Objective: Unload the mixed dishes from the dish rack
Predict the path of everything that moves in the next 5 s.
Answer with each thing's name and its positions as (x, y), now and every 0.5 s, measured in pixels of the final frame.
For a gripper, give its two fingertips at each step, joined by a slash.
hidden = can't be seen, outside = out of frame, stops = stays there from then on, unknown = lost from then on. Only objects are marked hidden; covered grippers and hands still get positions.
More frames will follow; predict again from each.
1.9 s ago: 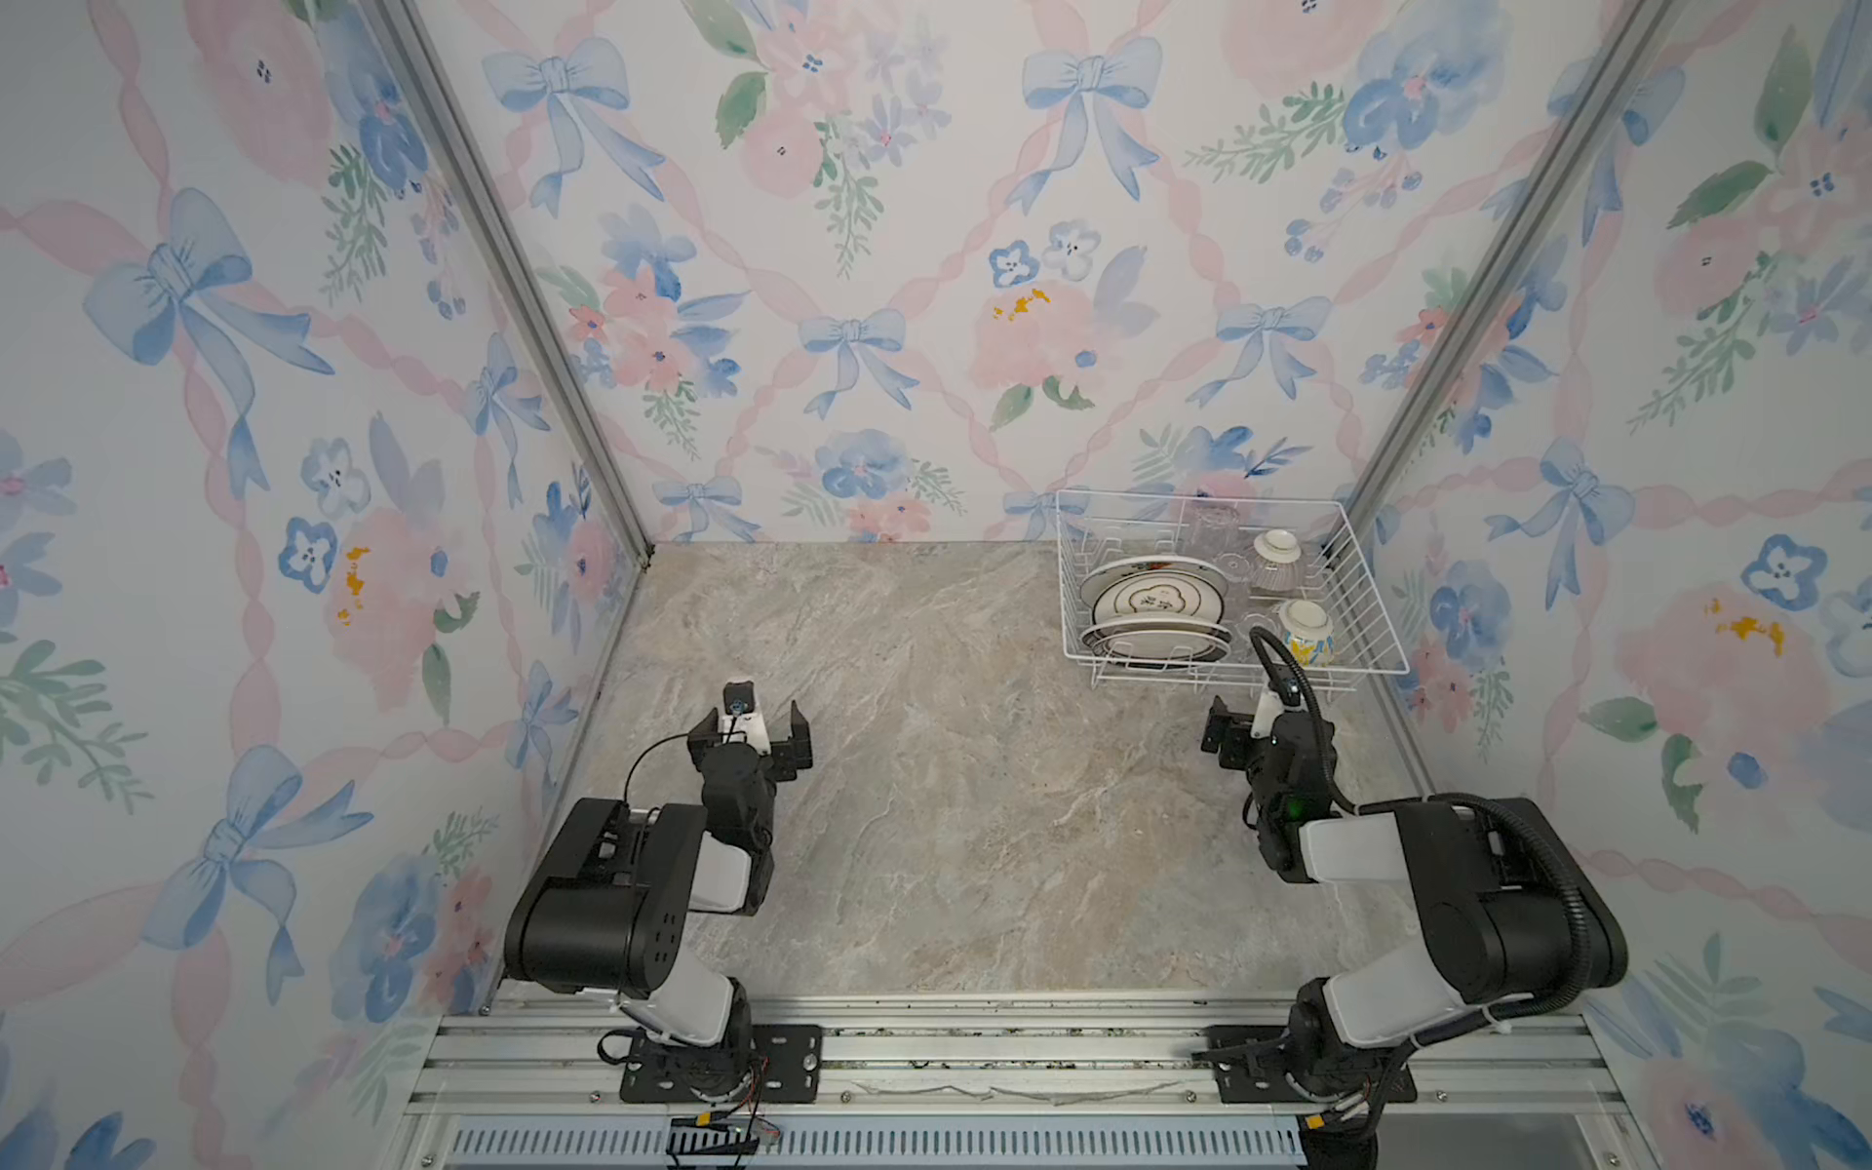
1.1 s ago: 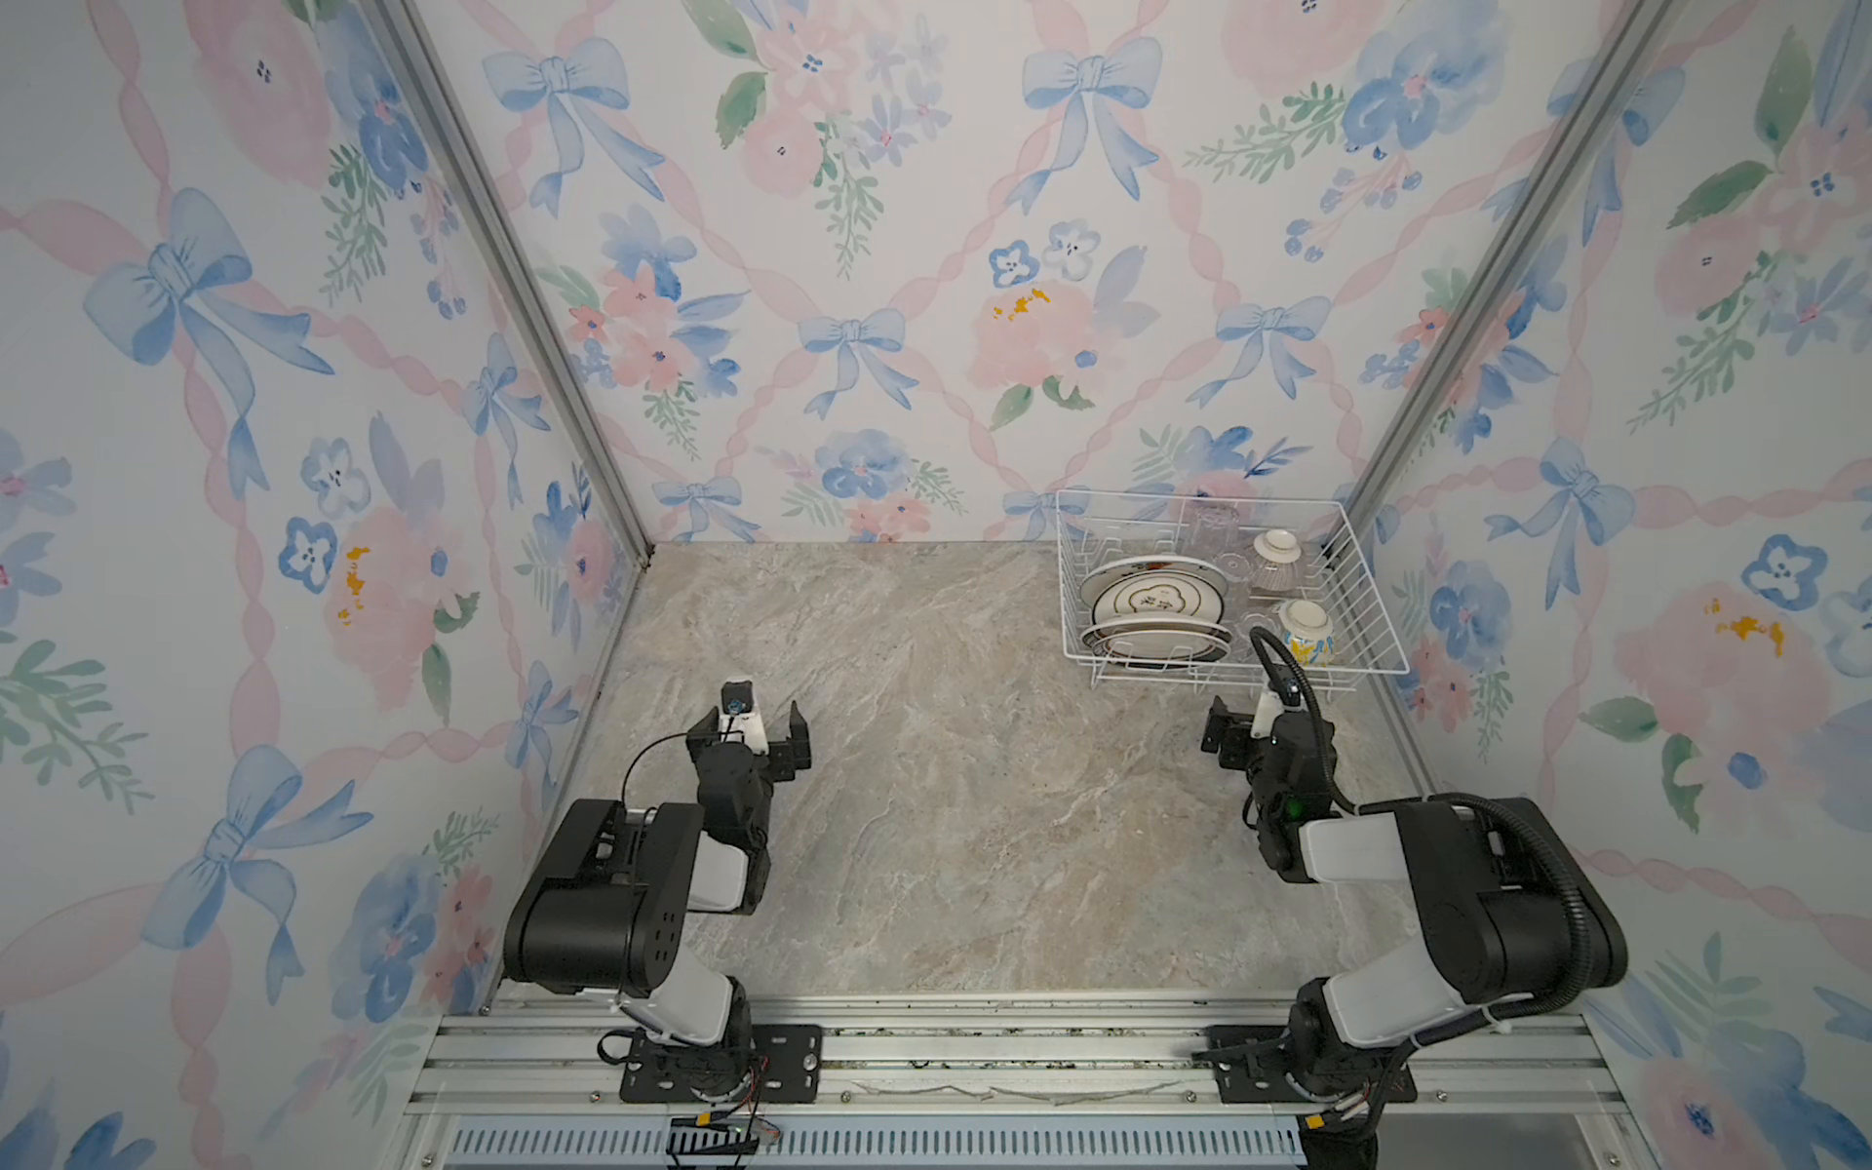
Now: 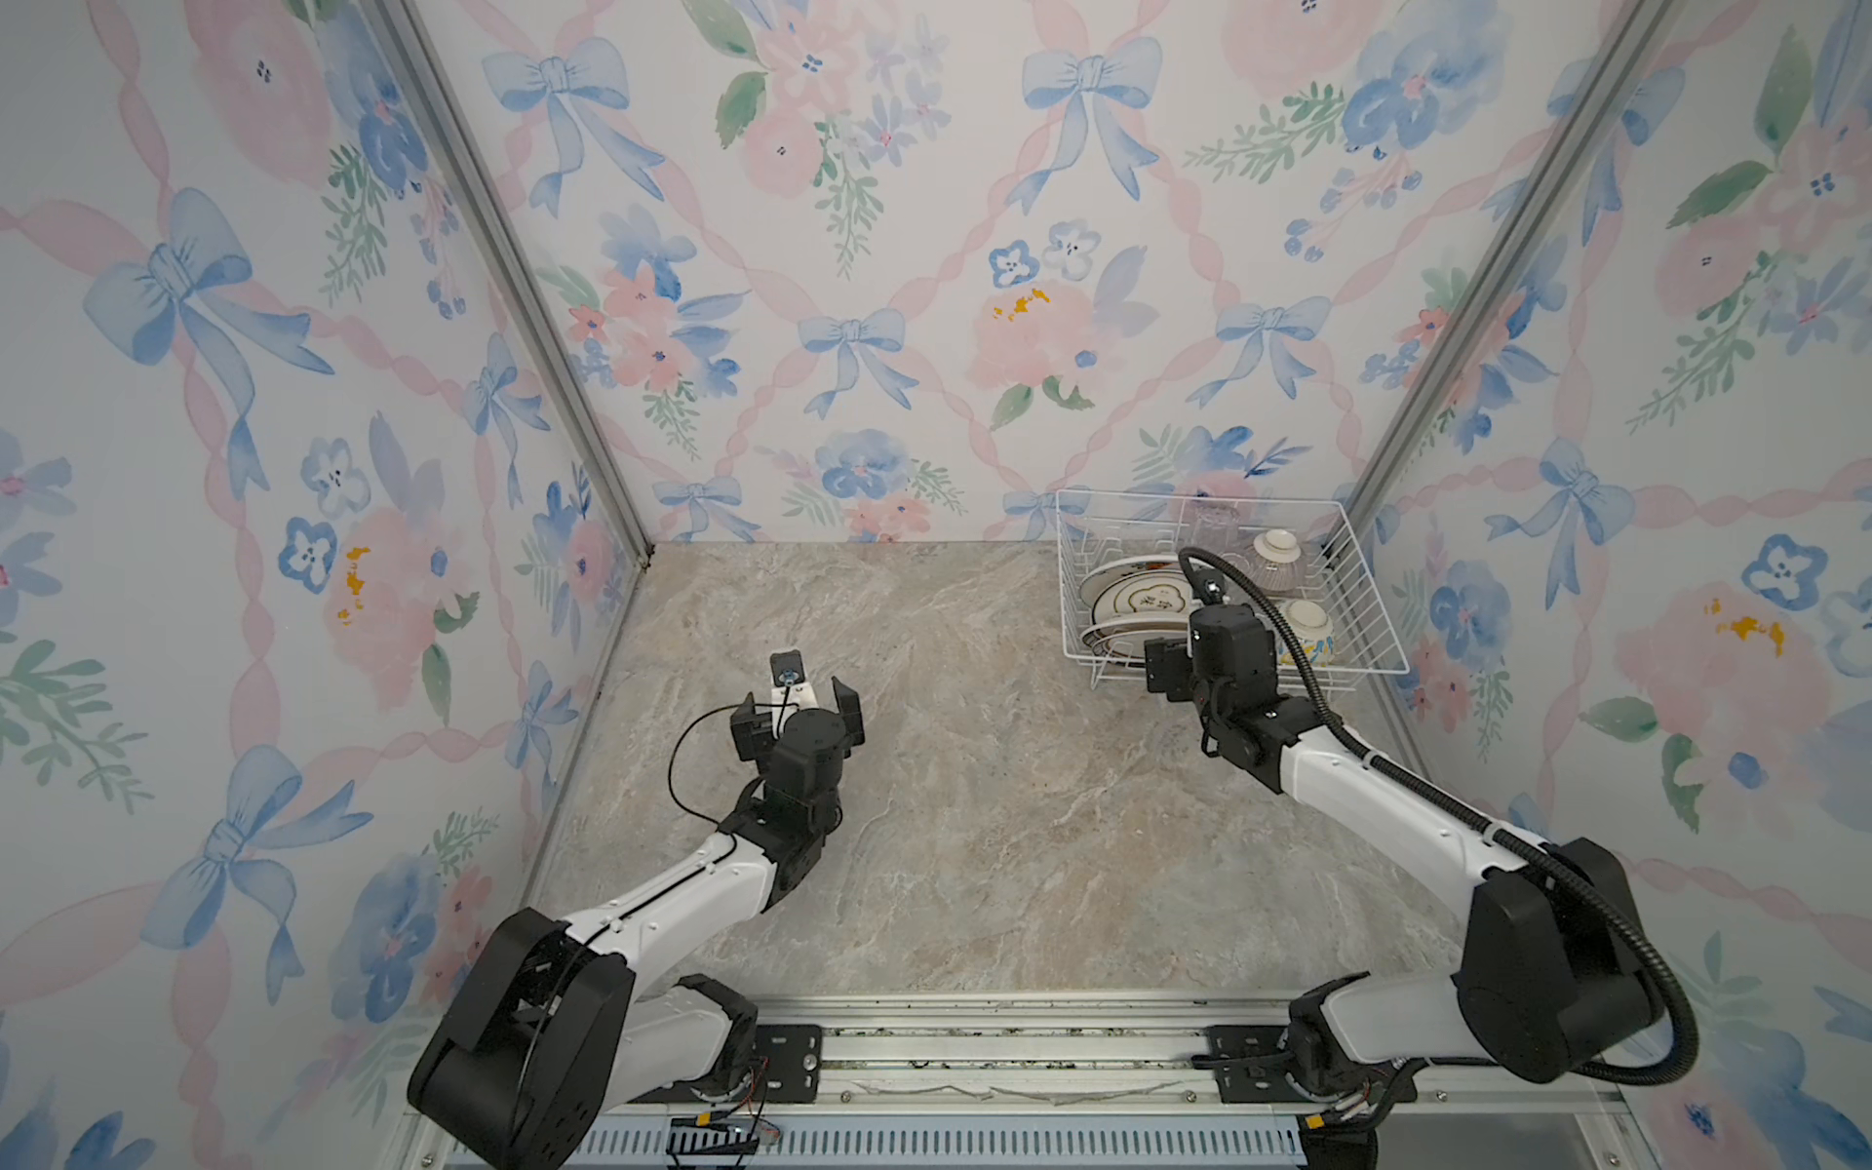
white wire dish rack: (1217, 594) (1217, 594) (1217, 594) (1217, 594) (1217, 594) (1212, 597) (1185, 607) (1097, 628) (1064, 636) stops
watermelon pattern plate: (1152, 582) (1152, 582) (1152, 582) (1152, 582) (1152, 582) (1153, 589) (1120, 607) (1028, 630) (994, 639) stops
white plate with dark rings: (1155, 605) hidden (1155, 605) (1155, 605) (1155, 605) (1157, 624) (1126, 645) (1036, 670) (1004, 680) stops
cream plate: (1158, 641) hidden (1158, 641) (1158, 641) (1158, 641) (1157, 648) (1129, 669) (1041, 694) (1010, 702) stops
yellow and blue floral bowl: (1299, 629) (1299, 629) (1299, 629) (1299, 629) (1299, 629) (1294, 632) (1262, 636) (1184, 648) (1153, 653) stops
pale lilac bowl: (1272, 559) (1272, 559) (1272, 559) (1272, 559) (1272, 559) (1261, 559) (1223, 562) (1142, 573) hidden hidden (1106, 579)
robot's left gripper: (756, 694)/(834, 681) (812, 735)/(889, 731) (829, 747)/(904, 746) (827, 741)/(903, 739) (814, 739)/(891, 733) (790, 745)/(867, 732) (783, 747)/(860, 731) (764, 753)/(841, 730) (758, 754)/(835, 729) (763, 756)/(839, 732) (778, 755)/(854, 734)
robot's right gripper: (1159, 644)/(1238, 636) (1053, 648)/(1126, 630) (1029, 653)/(1090, 640) (1034, 645)/(1074, 638) (1053, 646)/(1065, 643) (1057, 656)/(1062, 655) (1032, 684)/(1036, 683) (936, 728)/(940, 728) (873, 709)/(906, 702) (1003, 575)/(1050, 574) (1207, 590)/(1252, 598)

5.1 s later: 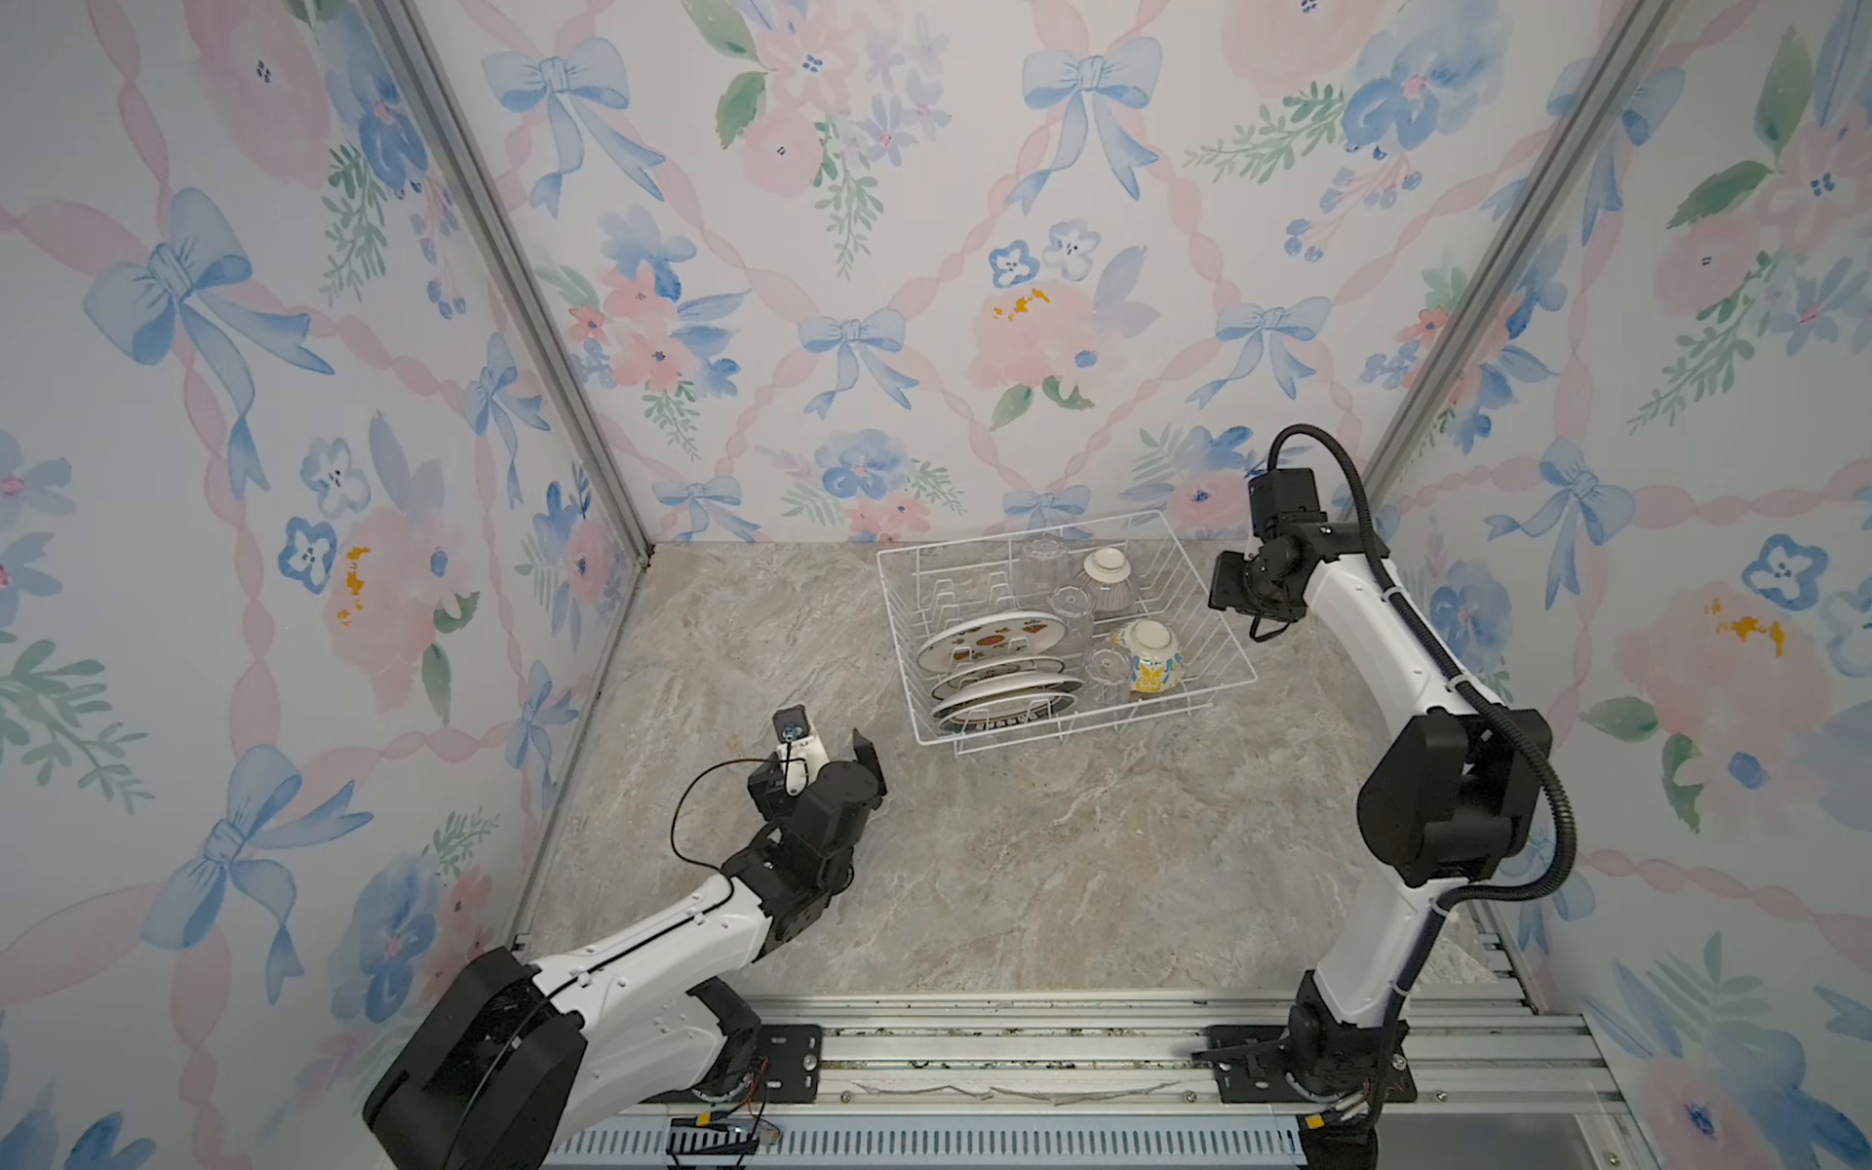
white wire dish rack: (1059, 638) (1059, 638) (1059, 638) (1044, 641) (1024, 652) (1009, 667) (1003, 684) (1003, 687) (997, 682) (994, 682) (1018, 713)
watermelon pattern plate: (989, 641) (989, 641) (989, 641) (971, 641) (942, 643) (924, 655) (921, 673) (921, 673) (918, 673) (918, 676) (939, 707)
white plate with dark rings: (1000, 682) (1000, 682) (1000, 682) (974, 682) (942, 684) (921, 693) (916, 711) (916, 711) (916, 711) (916, 717) (939, 752)
cream plate: (1006, 702) (1006, 702) (1006, 702) (977, 702) (939, 705) (916, 714) (910, 731) (910, 731) (910, 731) (910, 734) (935, 775)
yellow and blue floral bowl: (1147, 655) (1147, 655) (1147, 655) (1129, 667) (1109, 693) (1091, 714) (1091, 737) (1091, 740) (1088, 734) (1085, 731) (1112, 756)
pale lilac bowl: (1106, 579) (1106, 579) (1106, 579) (1097, 588) (1091, 605) (1088, 623) (1088, 643) (1088, 643) (1085, 641) (1076, 635) (1092, 659)
robot's left gripper: (780, 754)/(855, 734) (782, 757)/(857, 737) (779, 760)/(853, 738) (777, 760)/(850, 736) (780, 759)/(853, 736) (762, 728)/(835, 697) (737, 705)/(807, 672) (771, 671)/(820, 656) (799, 672)/(831, 665) (818, 677)/(829, 676) (840, 717)/(851, 716)
robot's right gripper: (1215, 594)/(1260, 602) (1195, 624)/(1232, 629) (1209, 630)/(1225, 628) (1195, 637)/(1206, 634) (1177, 669)/(1185, 668) (1162, 698)/(1169, 697) (1163, 725)/(1170, 725) (1162, 725)/(1169, 726) (1158, 719)/(1164, 720) (1155, 713)/(1161, 714) (1188, 736)/(1194, 736)

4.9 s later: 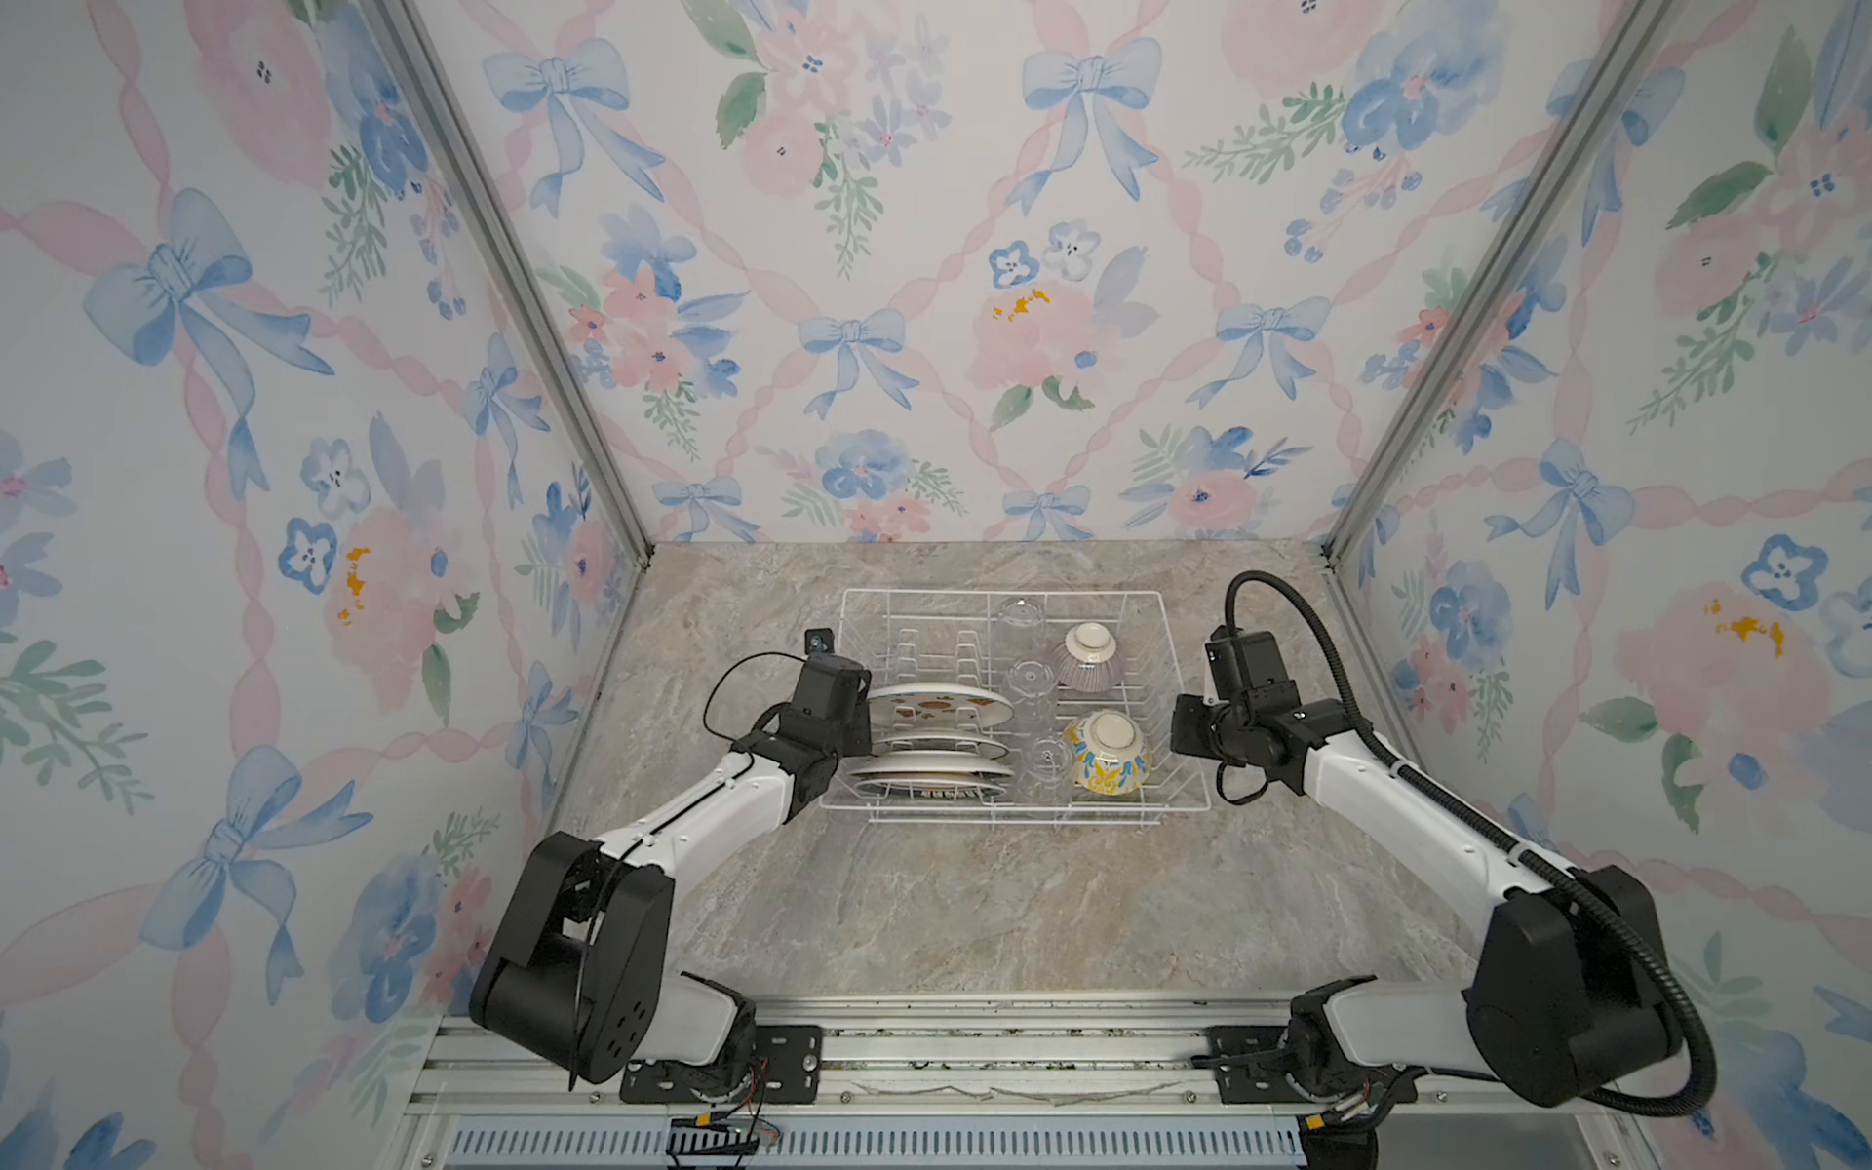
robot's left gripper: (835, 712)/(845, 711) (835, 729)/(870, 726) (802, 730)/(877, 722) (781, 732)/(858, 720) (779, 729)/(856, 715) (795, 739)/(870, 727) stops
robot's right gripper: (1180, 728)/(1186, 729) (1201, 751)/(1207, 752) (1181, 762)/(1207, 761) (1087, 708)/(1113, 703) (1004, 714)/(1027, 702) (986, 703)/(1009, 690) (984, 716)/(1012, 697) (986, 734)/(1013, 715) (986, 734)/(1013, 714) (987, 728)/(1016, 708) (987, 717)/(1016, 698)

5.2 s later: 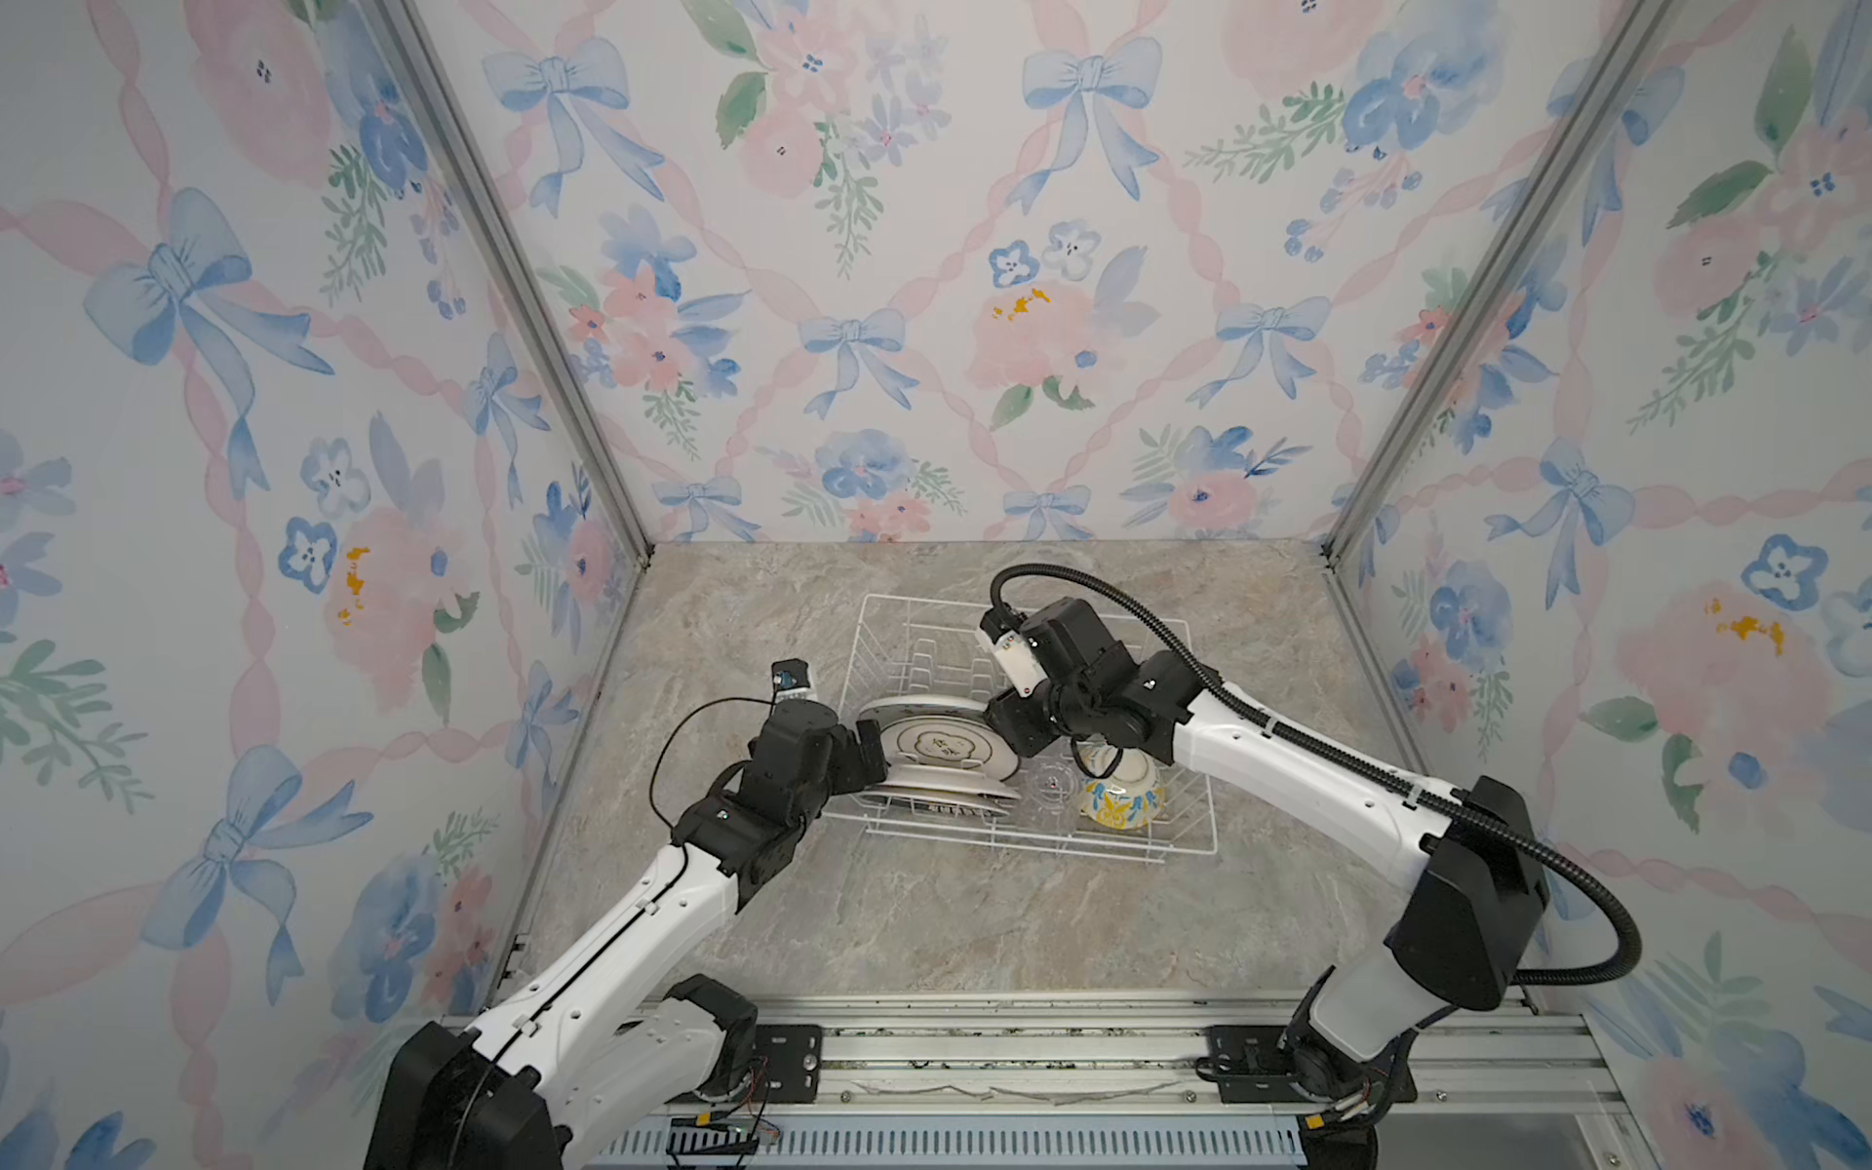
watermelon pattern plate: (948, 725) (945, 717) (942, 708) (959, 686) (976, 665) (990, 646) (992, 633) (988, 618) (986, 598) (986, 591) (1006, 573)
robot's left gripper: (801, 739)/(876, 727) (797, 736)/(872, 725) (796, 730)/(872, 719) (794, 727)/(870, 715) (797, 719)/(873, 707) (818, 697)/(892, 686) (827, 691)/(900, 676) (850, 675)/(921, 658) (876, 658)/(941, 639) (895, 639)/(949, 622) (913, 639)/(962, 625)
robot's right gripper: (986, 718)/(1015, 698) (982, 723)/(1008, 701) (998, 697)/(1004, 689) (1004, 695)/(1009, 689) (1026, 658)/(1032, 653) (1057, 639)/(1063, 636) (1059, 624)/(1065, 623) (1056, 627)/(1062, 627) (1055, 613)/(1060, 614) (1056, 609)/(1061, 611) (1077, 597)/(1081, 599)

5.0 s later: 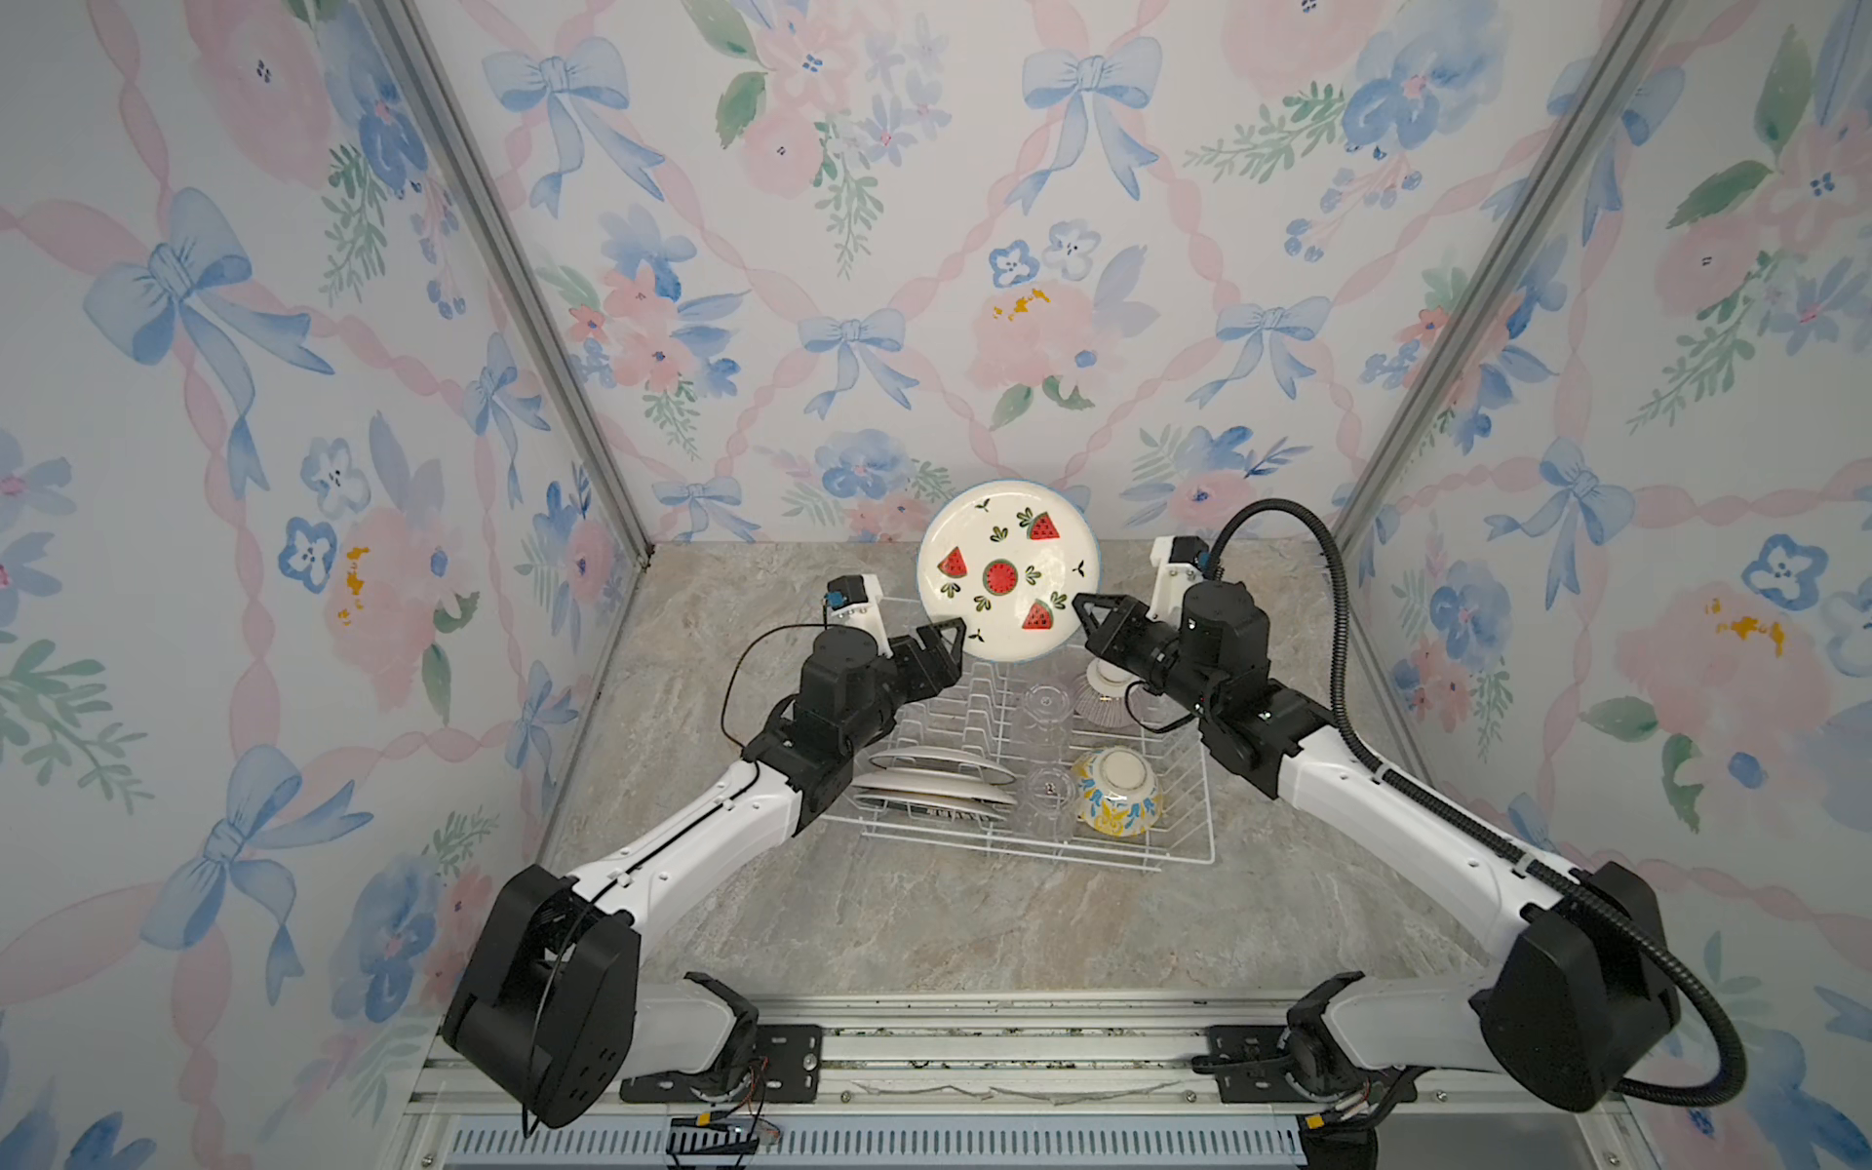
watermelon pattern plate: (1006, 573) (1007, 575) (997, 581) (964, 589) (872, 598) (761, 648) (757, 716) (756, 730) stops
robot's left gripper: (913, 639)/(962, 625) (940, 623)/(973, 612) (952, 602)/(965, 596) (949, 601)/(952, 599) (819, 598)/(823, 595) (718, 680)/(722, 675) (725, 751)/(728, 746) (718, 767)/(729, 748) (698, 798)/(734, 739) (703, 788)/(741, 731) (727, 753)/(778, 707)
robot's right gripper: (1077, 597)/(1081, 599) (1081, 600)/(1084, 603) (1069, 608)/(1073, 610) (1054, 610)/(1073, 626) (1046, 596)/(1088, 615) (1052, 650)/(1106, 653) (1055, 672)/(1112, 668) (1015, 713)/(1072, 701) (1002, 713)/(1058, 699) (988, 744)/(1041, 717) (980, 773)/(1023, 739)

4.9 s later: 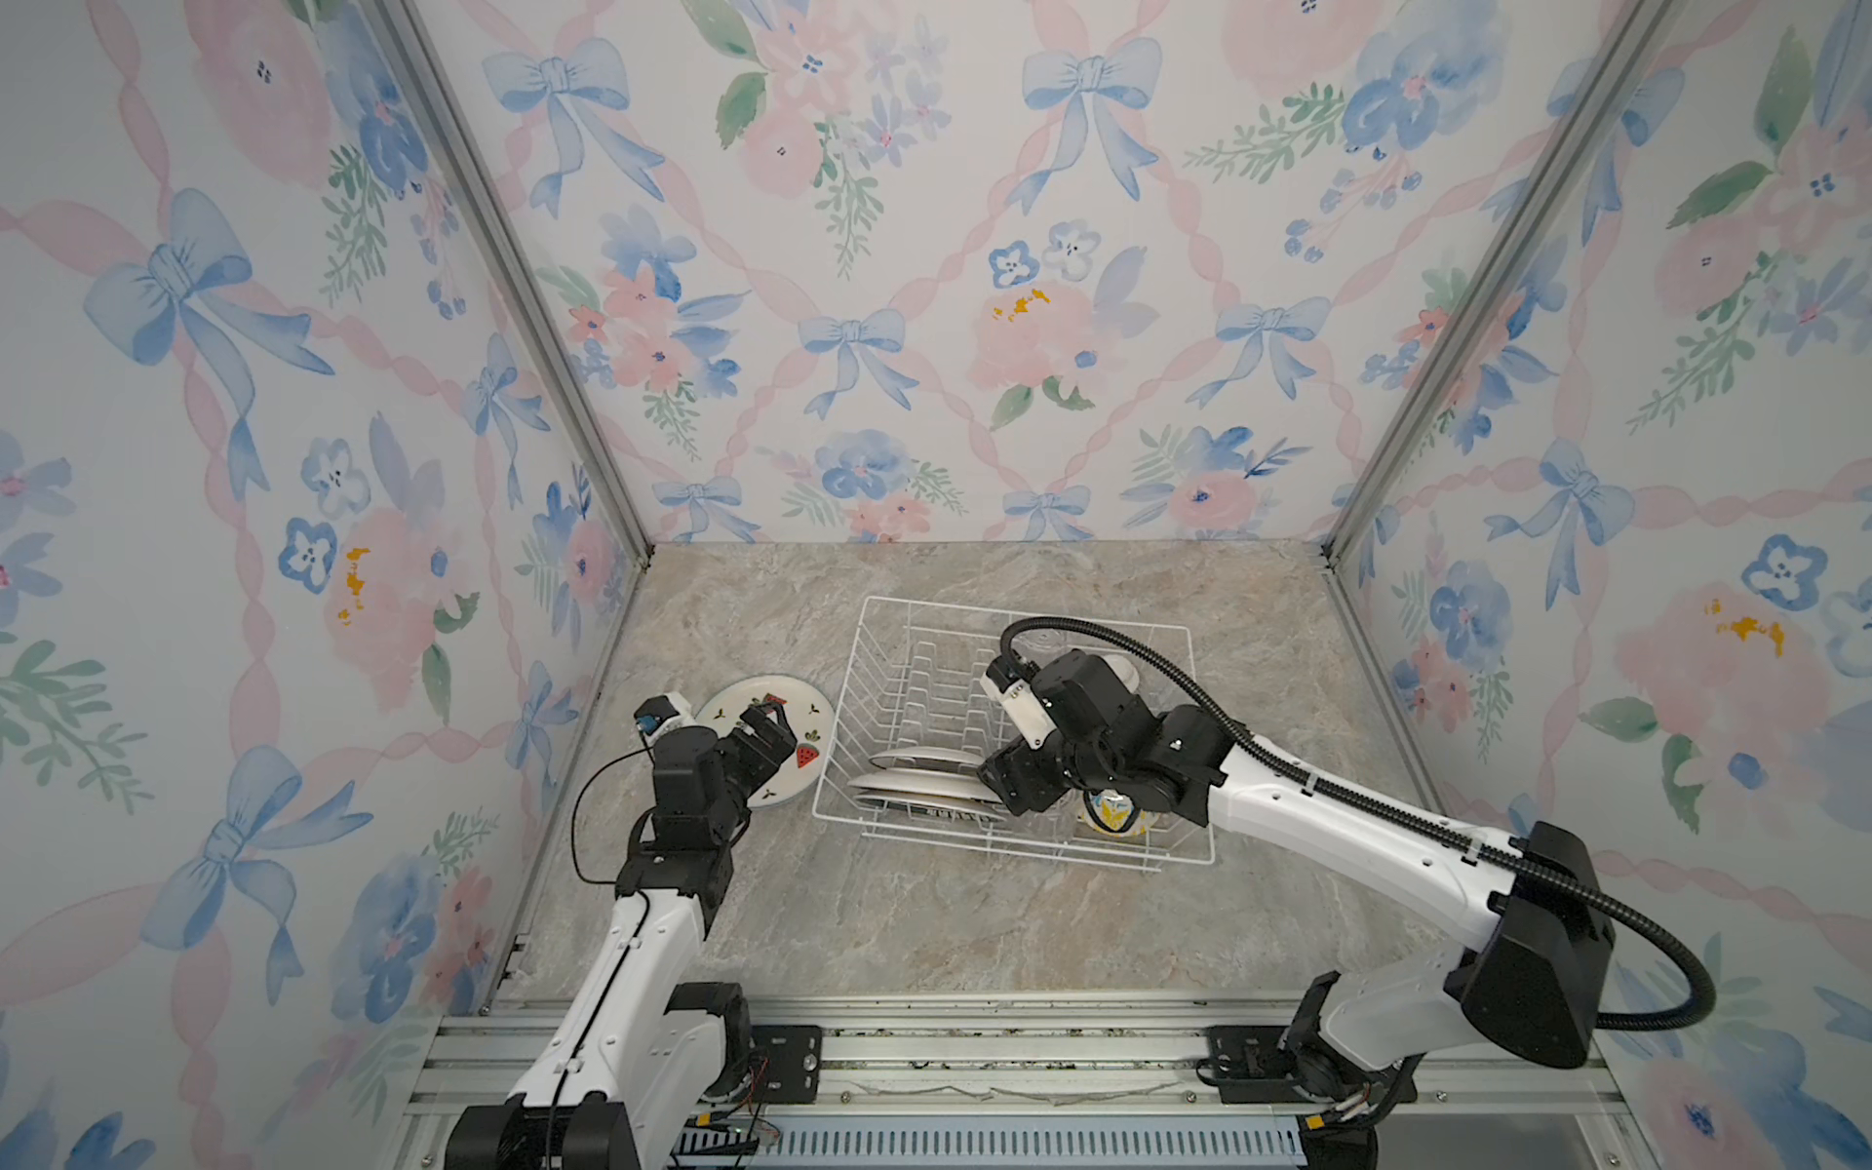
white plate with dark rings: (942, 766) (936, 766) (933, 766) (933, 763) (936, 759) (939, 755) (939, 755) (939, 755) (934, 732) (934, 693) (927, 658)
robot's left gripper: (728, 753)/(776, 706) (728, 755)/(782, 712) (757, 751)/(811, 716) (758, 743)/(812, 709) (760, 743)/(814, 709) (763, 743)/(817, 710) (759, 739)/(814, 707) (758, 743)/(812, 710) (756, 723)/(811, 688) (763, 711)/(817, 677) (796, 680)/(849, 648)
robot's right gripper: (980, 775)/(1025, 739) (973, 766)/(1011, 734) (969, 764)/(1009, 728) (954, 759)/(991, 720) (960, 755)/(985, 726) (972, 738)/(986, 721) (975, 735)/(990, 715) (961, 740)/(973, 724) (971, 722)/(973, 718) (979, 680)/(982, 677) (986, 644)/(990, 641)

